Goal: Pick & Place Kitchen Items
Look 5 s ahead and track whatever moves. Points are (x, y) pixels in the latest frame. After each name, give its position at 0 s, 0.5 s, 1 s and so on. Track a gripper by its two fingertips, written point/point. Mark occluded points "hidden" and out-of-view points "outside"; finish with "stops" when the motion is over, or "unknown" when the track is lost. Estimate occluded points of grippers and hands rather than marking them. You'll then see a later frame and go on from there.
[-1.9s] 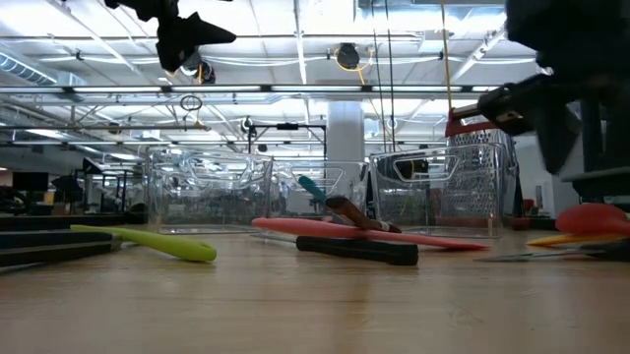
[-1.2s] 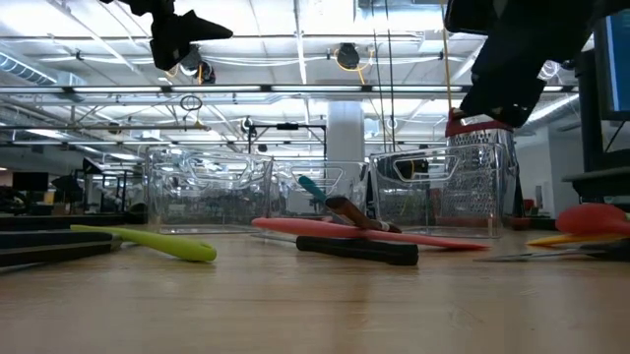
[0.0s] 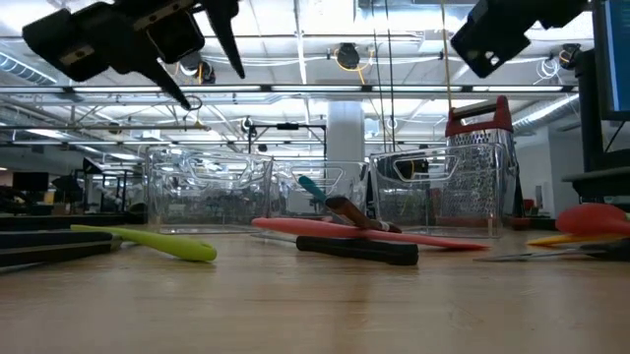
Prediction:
lime green spoon: (153, 242) (153, 242) (152, 242) (148, 244) (144, 245) (159, 238) (171, 210) (219, 135) (294, 39) hidden hidden
robot's left gripper: (188, 109)/(238, 81) (143, 174)/(207, 158) (134, 228)/(203, 215) (136, 281)/(205, 267) (147, 287)/(165, 284) (151, 262)/(161, 259) (183, 210)/(191, 207) (178, 156)/(188, 153) (304, 26)/(310, 19) outside outside
robot's right gripper: (496, 13)/(468, 43) (547, 15)/(514, 38) (574, 20)/(537, 40) (585, 29)/(547, 47) (585, 29)/(547, 47) (585, 28)/(547, 46) (584, 28)/(547, 46) (575, 32)/(540, 49) (556, 32)/(526, 46) (547, 33)/(519, 47) (547, 33)/(519, 47)

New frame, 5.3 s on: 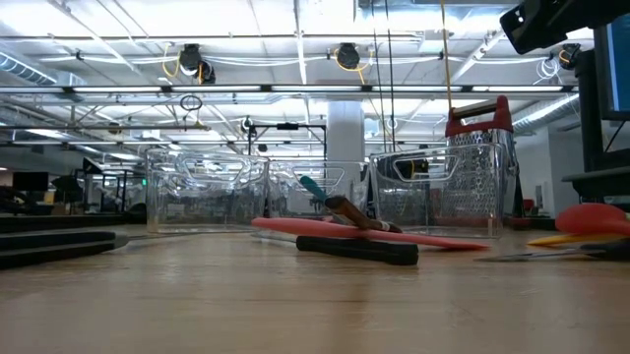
lime green spoon: hidden (331, 24) (233, 101) (204, 141) (204, 165) (202, 177) (201, 178) (188, 215) (185, 224) stops
robot's left gripper: outside (344, 23)/(348, 15) (228, 110)/(233, 108) (196, 148)/(201, 147) (200, 177)/(205, 175) (197, 185)/(202, 184) (196, 186)/(203, 183) (189, 187)/(210, 180) (255, 123)/(269, 105) (280, 54)/(291, 26) (320, 59)/(339, 27)

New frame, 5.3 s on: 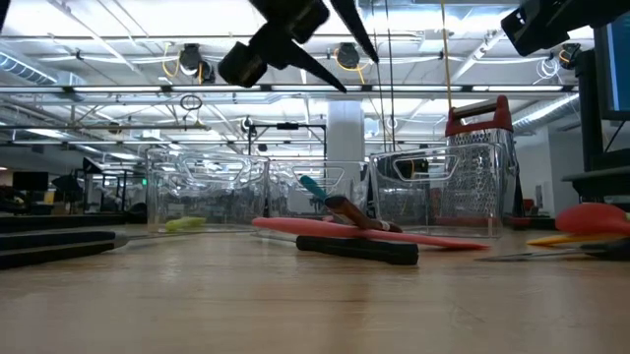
brown wooden spoon: (361, 216) (361, 216) (361, 216) (361, 216) (361, 216) (361, 216) (361, 215) (360, 184) (383, 105) (397, 57) hidden
robot's left gripper: (349, 89)/(376, 61) (362, 154)/(397, 133) (363, 189)/(397, 171) (361, 213)/(396, 197) (359, 214)/(395, 198) (362, 242)/(399, 227) (365, 239)/(384, 232) (375, 234)/(383, 231) (413, 168)/(421, 163) (398, 24)/(406, 16) outside

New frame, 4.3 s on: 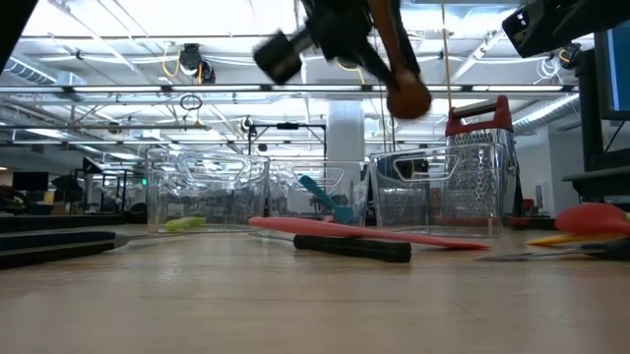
brown wooden spoon: (397, 57) hidden hidden hidden hidden (288, 54) (212, 115) (209, 146) (204, 168) (200, 183) (200, 198)
robot's left gripper: (403, 82)/(411, 75) outside outside outside outside (254, 98)/(261, 97) (216, 129)/(221, 130) (210, 160)/(214, 161) (208, 177)/(213, 177) (207, 196)/(212, 196) (208, 210)/(213, 210)
robot's right gripper: (553, 42)/(524, 55) (553, 42)/(524, 55) (553, 42)/(524, 54) (553, 42)/(524, 54) (553, 41)/(523, 53) (553, 41)/(524, 53) (553, 43)/(524, 55) (541, 55)/(516, 64) (545, 64)/(520, 71) stops

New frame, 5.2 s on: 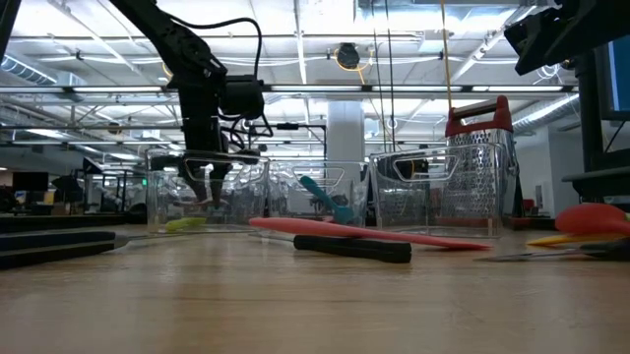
brown wooden spoon: (200, 204) (204, 219) stops
robot's left gripper: (210, 211)/(215, 210) (203, 211)/(222, 210) (216, 187)/(242, 181) (248, 125)/(270, 108) (276, 80)/(295, 48) outside outside outside (199, 2)/outside (193, 16)/outside (192, 16)/outside
robot's right gripper: (545, 63)/(521, 72) (545, 63)/(521, 72) (543, 61)/(522, 73) (540, 57)/(526, 76) (542, 52)/(531, 75) (555, 70)/(539, 92) (593, 139)/(578, 151) (591, 147)/(576, 158) (583, 157)/(569, 170) (576, 182)/(563, 191) (576, 179)/(556, 189)

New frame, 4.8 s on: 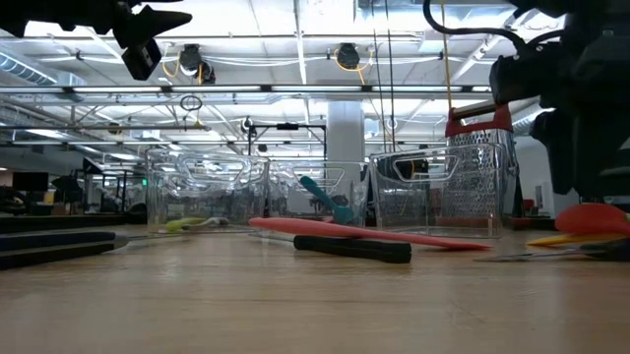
red spoon: (598, 220) (598, 220) (598, 220) (598, 220) (598, 220) (611, 221) (611, 221) (612, 221) (612, 221) (612, 220) (616, 218)
yellow utensil: (579, 239) (579, 239) (579, 239) (579, 239) (579, 239) (590, 237) (587, 239) (585, 240) (585, 240) (587, 240) (593, 240)
black-handled scissors: (569, 253) (569, 253) (569, 253) (569, 253) (569, 253) (584, 252) (582, 252) (583, 252) (583, 253) (584, 252) (588, 251)
robot's left gripper: (193, 16)/outside (192, 15)/outside (193, 17)/outside (193, 23)/(188, 5) (193, 25)/(188, 7) (193, 26)/(188, 8) stops
robot's right gripper: (574, 181)/(557, 190) (628, 170)/(578, 183) outside/(584, 175) outside/(584, 207) outside/(589, 207) outside/(611, 225) outside/(613, 223) outside/(628, 224) outside outside outside

